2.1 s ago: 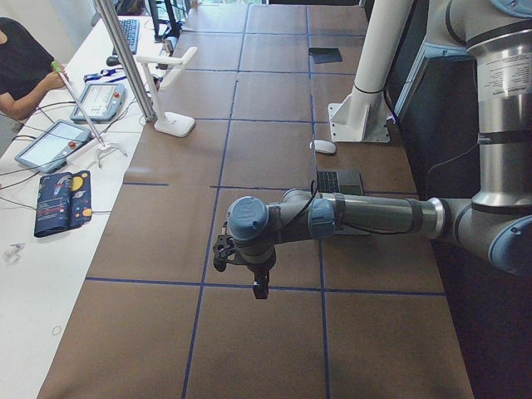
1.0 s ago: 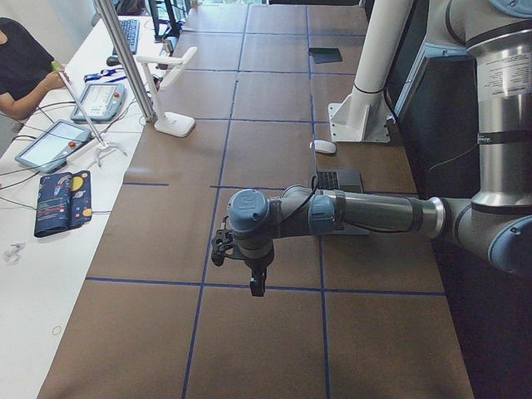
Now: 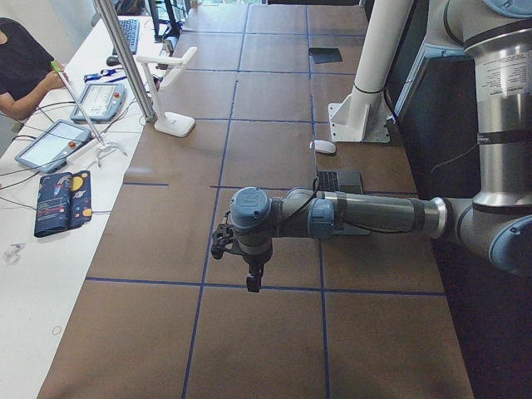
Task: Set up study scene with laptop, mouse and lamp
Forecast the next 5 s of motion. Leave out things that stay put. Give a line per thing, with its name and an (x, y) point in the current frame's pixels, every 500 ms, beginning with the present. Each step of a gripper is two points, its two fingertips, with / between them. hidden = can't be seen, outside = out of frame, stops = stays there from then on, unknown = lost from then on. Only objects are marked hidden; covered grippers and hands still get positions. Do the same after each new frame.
grey laptop: (338, 200) (338, 200) (338, 200) (338, 200) (338, 200) (338, 200) (338, 200) (338, 200) (338, 200) (333, 202) (326, 203)
robot's left gripper: (258, 285)/(264, 256) (261, 251)/(267, 224) (285, 215)/(284, 189) (308, 182)/(295, 161) (320, 168)/(301, 155) (325, 157)/(301, 149) (330, 161)/(305, 157) (331, 166)/(308, 162) (328, 169)/(310, 166) (323, 172)/(314, 171) (309, 170)/(308, 170)

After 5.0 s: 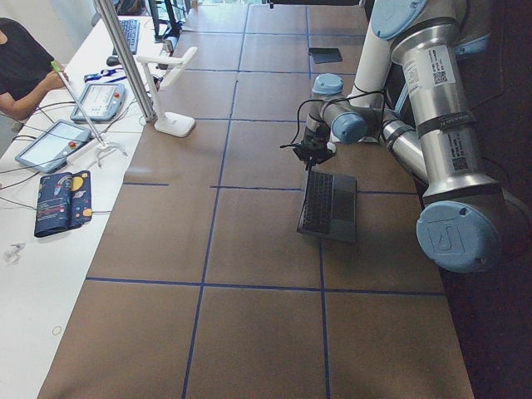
grey laptop: (327, 204) (296, 194) (266, 185) (252, 164) (239, 142) (240, 132) (244, 125) (247, 119) stops
robot's left gripper: (310, 170)/(309, 170) (288, 165)/(286, 164) (255, 146)/(254, 146) (231, 125)/(230, 125) (224, 104)/(223, 104) (231, 86)/(230, 86) (233, 86)/(231, 86) (229, 89)/(228, 89) (228, 89)/(227, 89) (228, 91)/(225, 90) (226, 90)/(219, 88)

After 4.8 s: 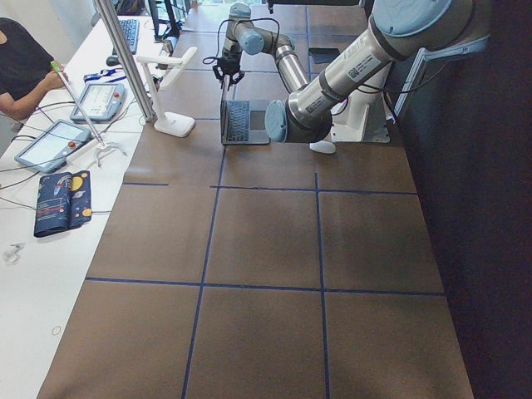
robot's left gripper: (228, 91)/(222, 89) (224, 87)/(213, 84) (225, 80)/(214, 76) (236, 81)/(225, 76) (248, 88)/(236, 81) (263, 100)/(251, 91) (289, 116)/(278, 102) (300, 122)/(291, 107) stops
robot's right gripper: (272, 14)/(270, 10) (270, 14)/(268, 10) (268, 16)/(267, 13) (267, 18)/(267, 15) (278, 25)/(276, 21) (291, 39)/(291, 34) (303, 46)/(301, 40) (309, 51)/(309, 45) (312, 52)/(312, 46) (313, 53)/(313, 47) (313, 52)/(313, 51)

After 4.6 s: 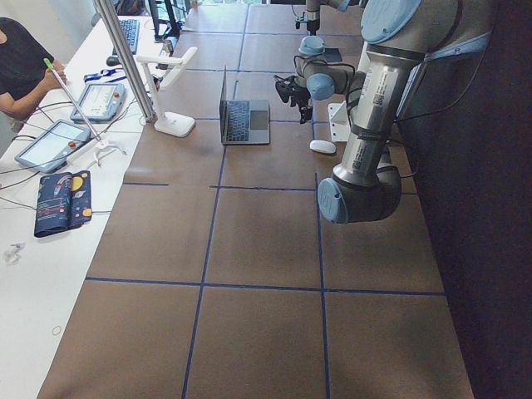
black mouse pad: (325, 55) (321, 59) (317, 63) (301, 71) (275, 81) (261, 86) (257, 86) (252, 87) stops
robot's left gripper: (302, 123)/(293, 108) (302, 123)/(293, 108) (303, 127)/(294, 112) (311, 139)/(304, 124) (317, 143)/(312, 128) (318, 142)/(315, 127) (317, 142)/(316, 127) (321, 149)/(323, 135) (320, 151)/(325, 138) stops
robot's right gripper: (313, 53)/(313, 48) (313, 52)/(313, 52) (307, 57)/(307, 57) (290, 67)/(290, 67) (261, 78)/(262, 78) (245, 79)/(245, 79) (240, 79)/(240, 79) (239, 80)/(240, 78) (236, 75)/(240, 71) stops

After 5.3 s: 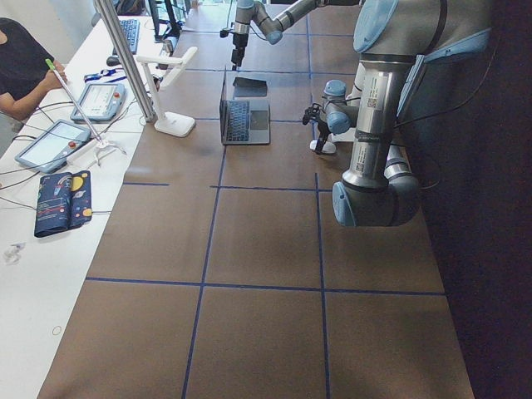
white mouse: (322, 147) (322, 147) (315, 132) (307, 116) (291, 102) (270, 88) (253, 77) (252, 79) (251, 82) stops
robot's left gripper: (318, 153)/(325, 140) (319, 153)/(324, 142) (317, 144)/(321, 135) (305, 122)/(309, 113) (291, 108)/(293, 99) (268, 89)/(270, 81) (250, 83)/(252, 75) (247, 85)/(249, 78) (250, 87)/(251, 79) stops
robot's right gripper: (235, 72)/(239, 68) (234, 71)/(239, 67) (235, 69)/(239, 66) (232, 56)/(237, 54) (233, 48)/(238, 46) (233, 42)/(237, 40) (232, 39)/(236, 37) stops

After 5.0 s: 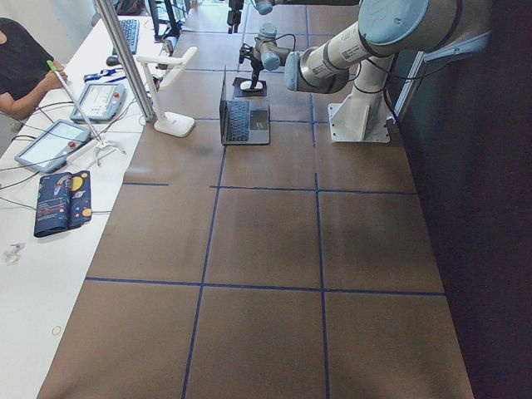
robot's left gripper: (252, 89)/(254, 77) (252, 81)/(254, 68) (255, 74)/(256, 60) (258, 80)/(259, 65) (252, 96)/(255, 79) (240, 124)/(246, 106) (227, 175)/(237, 157) (228, 233)/(242, 213) (248, 276)/(256, 248) (267, 296)/(269, 264) (259, 288)/(263, 257)
robot's right gripper: (231, 35)/(236, 34) (229, 32)/(234, 31) (228, 25)/(233, 24) (233, 15)/(237, 14) (242, 11)/(243, 7) (252, 9)/(250, 3) (268, 5)/outside stops

